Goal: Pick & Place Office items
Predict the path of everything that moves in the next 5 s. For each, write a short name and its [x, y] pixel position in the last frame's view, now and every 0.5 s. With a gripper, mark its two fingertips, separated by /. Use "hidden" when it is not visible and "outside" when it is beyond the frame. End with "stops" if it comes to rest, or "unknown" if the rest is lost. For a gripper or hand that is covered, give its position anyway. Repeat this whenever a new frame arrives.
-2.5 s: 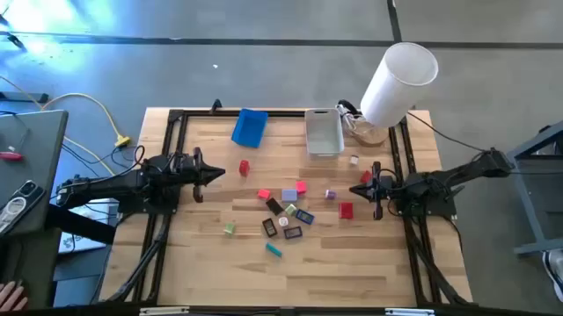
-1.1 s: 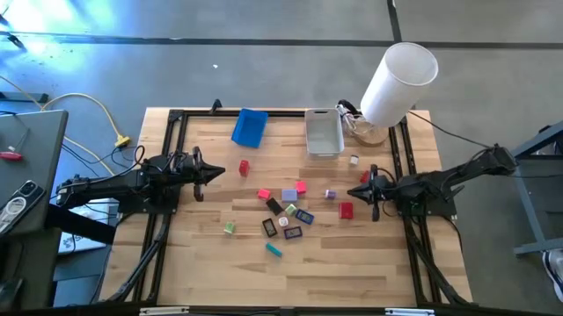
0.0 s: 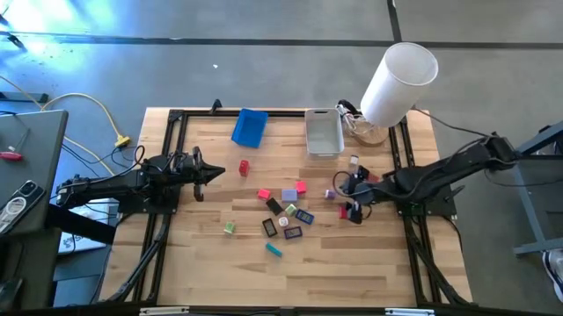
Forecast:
robot's right gripper: [336, 203]/[339, 189] [331, 198]/[335, 185] [327, 201]/[329, 188] [327, 202]/[329, 189] [328, 200]/[328, 193] [329, 197]/[330, 191] [322, 176]/[325, 170] [312, 133]/[315, 126] stops

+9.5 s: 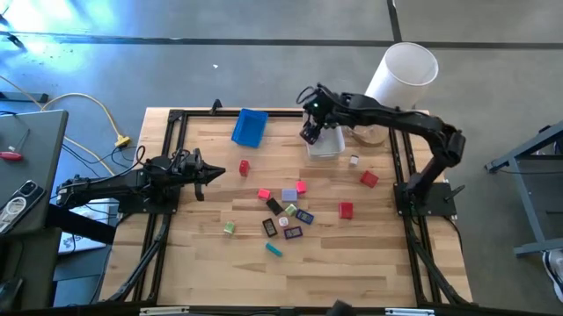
robot's right gripper: [306, 127]/[315, 116] [309, 155]/[316, 142] [322, 174]/[329, 160] [344, 181]/[351, 165] [353, 189]/[360, 174] [328, 200]/[333, 185] [328, 207]/[331, 192] [328, 206]/[331, 192] [328, 209]/[333, 189] [327, 209]/[332, 188] [318, 204]/[321, 183]

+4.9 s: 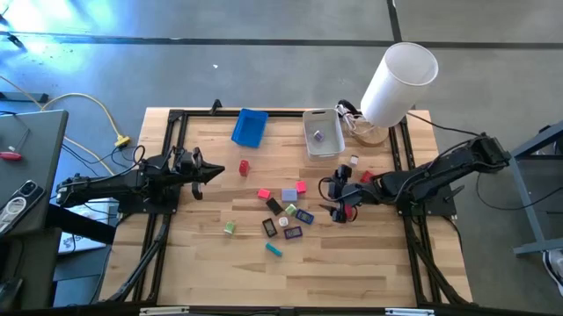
robot's right gripper: [319, 205]/[322, 183] [308, 204]/[308, 184] [304, 198]/[305, 178] [304, 195]/[304, 176] [305, 198]/[302, 179] [305, 200]/[303, 181] [304, 198]/[302, 179] [300, 198]/[298, 180] [300, 193]/[300, 185] [299, 187]/[301, 180] [299, 194]/[301, 179]

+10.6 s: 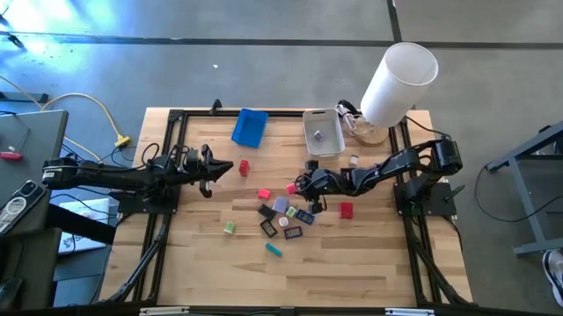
pink block: [291, 189] [291, 190] [291, 190] [289, 188] [280, 197] [279, 199] [279, 200] [277, 197] stops
robot's left gripper: [234, 166]/[234, 167] [234, 176]/[234, 177] [241, 181]/[238, 193] [263, 185]/[264, 199] [265, 189]/[265, 201] [269, 189]/[269, 199] [276, 198]/[275, 206] [278, 196]/[277, 204] [278, 193]/[278, 202] [278, 195]/[278, 201] [274, 187]/[275, 194]
robot's right gripper: [295, 191]/[295, 184] [295, 192]/[295, 185] [296, 192]/[295, 185] [292, 191]/[292, 183] [283, 202]/[282, 195] [282, 204]/[281, 197] [282, 203]/[282, 196] [282, 203]/[281, 195] [279, 202]/[278, 194] [279, 202]/[278, 194] [281, 201]/[281, 189]

